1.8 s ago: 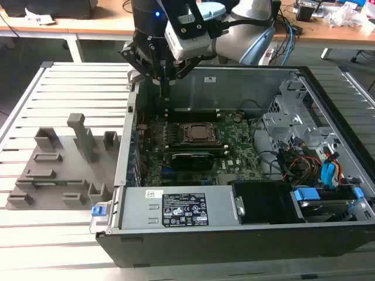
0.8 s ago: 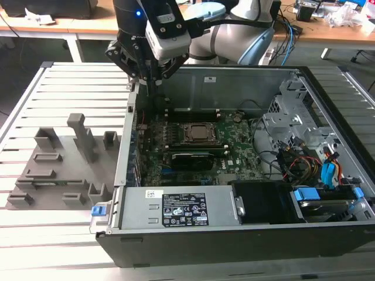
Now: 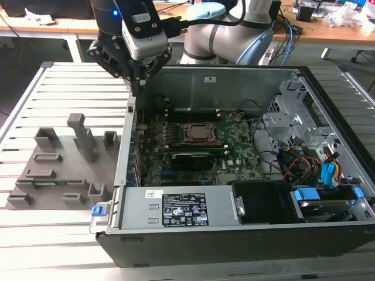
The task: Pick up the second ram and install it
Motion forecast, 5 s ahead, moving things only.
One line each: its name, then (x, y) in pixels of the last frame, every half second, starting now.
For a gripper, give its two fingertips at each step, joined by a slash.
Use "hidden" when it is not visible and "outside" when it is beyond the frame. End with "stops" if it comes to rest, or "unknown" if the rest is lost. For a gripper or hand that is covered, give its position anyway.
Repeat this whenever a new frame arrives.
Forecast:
black two-finger robot gripper: (134, 96)/(138, 96) (124, 96)/(128, 96) (114, 96)/(118, 96) (104, 97)/(108, 97) (95, 97)/(98, 97) (85, 97)/(89, 97) (77, 97)/(81, 97) (70, 97)/(74, 97) (63, 97)/(67, 97) (56, 99)/(60, 99) (48, 101)/(52, 101)

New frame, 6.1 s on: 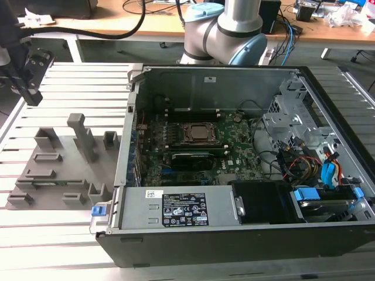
black two-finger robot gripper: (32, 105)/(36, 105) (25, 106)/(29, 105) (21, 106)/(25, 106) (17, 108)/(21, 107) (15, 109)/(19, 109) (16, 112)/(20, 112) stops

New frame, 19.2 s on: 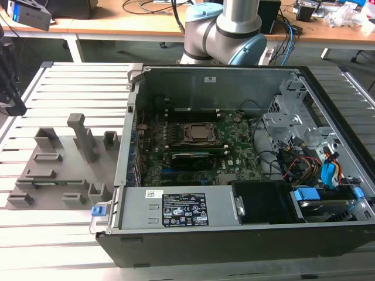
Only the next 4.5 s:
black two-finger robot gripper: (19, 115)/(22, 112) (19, 115)/(22, 112) (19, 115)/(22, 112) (19, 115)/(22, 112) (19, 115)/(22, 112) (19, 117)/(23, 112) (17, 120)/(25, 110) (18, 122)/(27, 111) (19, 124)/(28, 113) (21, 126)/(29, 115)

